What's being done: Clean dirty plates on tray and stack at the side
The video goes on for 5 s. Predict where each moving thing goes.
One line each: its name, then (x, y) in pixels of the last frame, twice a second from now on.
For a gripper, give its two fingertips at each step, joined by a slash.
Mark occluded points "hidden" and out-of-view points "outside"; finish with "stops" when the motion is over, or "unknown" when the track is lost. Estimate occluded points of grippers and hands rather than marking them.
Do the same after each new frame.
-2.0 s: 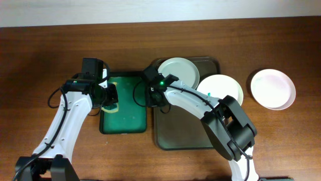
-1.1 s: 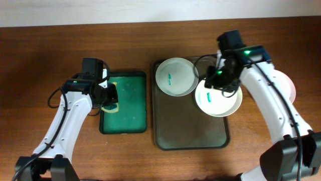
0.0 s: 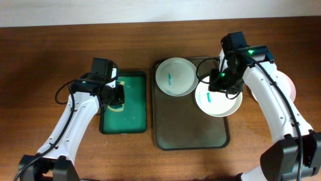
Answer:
cream white plate: (219, 96) (219, 96) (219, 96) (219, 96) (219, 96) (219, 96) (219, 96) (219, 96) (218, 98) (213, 109) (197, 117)
robot's right gripper: (209, 89)/(220, 90) (185, 90)/(205, 90) (177, 89)/(195, 88) (192, 89)/(210, 88) (215, 92)/(240, 95) (211, 87)/(218, 88) (224, 93)/(238, 96) (238, 100)/(247, 102) (239, 105)/(240, 106) (236, 114)/(236, 114) (217, 123)/(217, 123)

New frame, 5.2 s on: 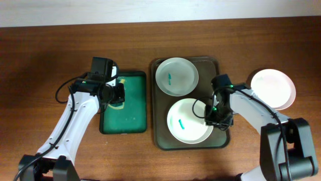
cream white plate: (190, 121) (188, 121) (186, 121) (184, 121) stops
pale grey plate: (177, 77) (177, 77) (177, 77) (177, 77) (177, 77) (177, 77) (177, 77) (177, 77) (180, 78) (191, 76) (191, 76)
green and yellow sponge: (117, 94) (117, 94) (117, 95) (118, 97) (136, 103) (155, 110) (152, 107) (149, 106) stops
robot's left gripper: (117, 95)/(117, 95) (117, 96)/(117, 96) (117, 96)/(117, 96) (117, 98)/(117, 98) (139, 103)/(139, 103) (157, 111)/(157, 111) (149, 107)/(149, 107) stops
robot's right gripper: (206, 125)/(213, 126) (205, 113)/(217, 113) (202, 119)/(205, 119) (207, 96)/(222, 97) (227, 102)/(247, 106) (203, 114)/(211, 114) (194, 77)/(205, 77) (196, 76)/(200, 76) (198, 75)/(198, 75) (211, 79)/(225, 81) (198, 113)/(208, 111)

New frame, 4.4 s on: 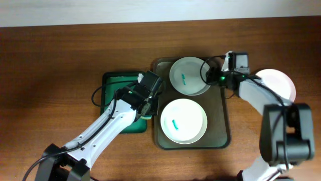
green and yellow sponge: (149, 106) (150, 106) (150, 106) (151, 107) (153, 110) (162, 99) (163, 98) (164, 98) (165, 97) stops
robot's left gripper: (147, 105)/(147, 105) (149, 105)/(149, 105) (148, 105)/(148, 105) (148, 105)/(148, 105) (153, 110)/(153, 110) (164, 99)/(164, 99) (166, 100)/(166, 100) (167, 99)/(167, 99) (167, 98)/(167, 98) stops
robot's right gripper: (207, 74)/(221, 78) (199, 112)/(209, 110) (205, 115)/(205, 115) (205, 117)/(206, 117) (199, 110)/(221, 113) (199, 112)/(222, 115) (201, 124)/(212, 125) (204, 122)/(213, 123) (207, 127)/(210, 127) (206, 127)/(206, 127) (204, 126)/(204, 126)

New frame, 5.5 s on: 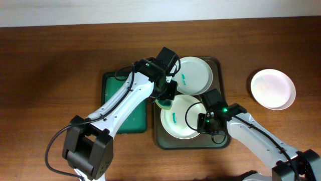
green and yellow sponge: (167, 95) (166, 96) (166, 99) (170, 103) (173, 107) (173, 107) (170, 109) (175, 110) (178, 110) (173, 111) (173, 112)
robot's left gripper: (168, 95)/(168, 95) (169, 95)/(169, 95) (168, 98)/(168, 98) (170, 103)/(170, 103) (174, 107)/(174, 107) (174, 107)/(174, 107) (169, 110)/(169, 110) (171, 114)/(171, 114) (189, 117)/(189, 117) (173, 109)/(173, 109) (174, 117)/(174, 117)
robot's right gripper: (204, 128)/(204, 128) (202, 126)/(205, 127) (200, 120)/(212, 121) (200, 120)/(211, 121) (203, 121)/(208, 122) (203, 120)/(207, 120) stops

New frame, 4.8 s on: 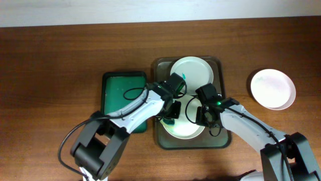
cream white plate: (184, 117) (184, 117) (184, 117) (184, 117) (184, 117) (184, 117) (184, 117) (183, 116) (180, 110) (177, 104) (147, 102)
green and yellow sponge: (171, 114) (177, 111) (177, 104) (128, 100) (118, 104) stops
robot's left gripper: (171, 115)/(171, 115) (181, 118)/(181, 118) (179, 105)/(179, 105) (120, 98)/(120, 98) (110, 100)/(123, 99) (85, 75)/(111, 69) stops
robot's right gripper: (206, 120)/(206, 120) (208, 120)/(208, 120) (206, 120)/(206, 120) (206, 120)/(206, 121) (206, 121)/(206, 121) (205, 121)/(208, 121) (204, 120)/(205, 120) (207, 118)/(207, 118) (209, 113)/(209, 113) (200, 106)/(200, 106) (171, 99)/(171, 99)

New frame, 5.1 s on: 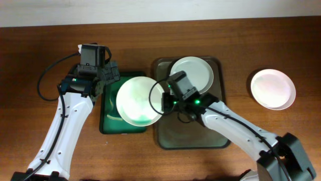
cream white plate: (141, 101) (133, 87) (117, 89) (124, 84) (154, 75) (201, 72) (291, 89) (275, 89) stops
robot's left gripper: (85, 75)/(111, 69) (51, 67)/(80, 54) stops
robot's right gripper: (164, 99)/(164, 99) (157, 87)/(157, 87) (142, 83)/(142, 83) (143, 82)/(143, 81) (144, 86)/(144, 86) (232, 73)/(232, 73) (309, 110)/(309, 110) (286, 97)/(294, 111) (224, 81)/(238, 86) (209, 74)/(224, 74) (207, 73)/(214, 72)

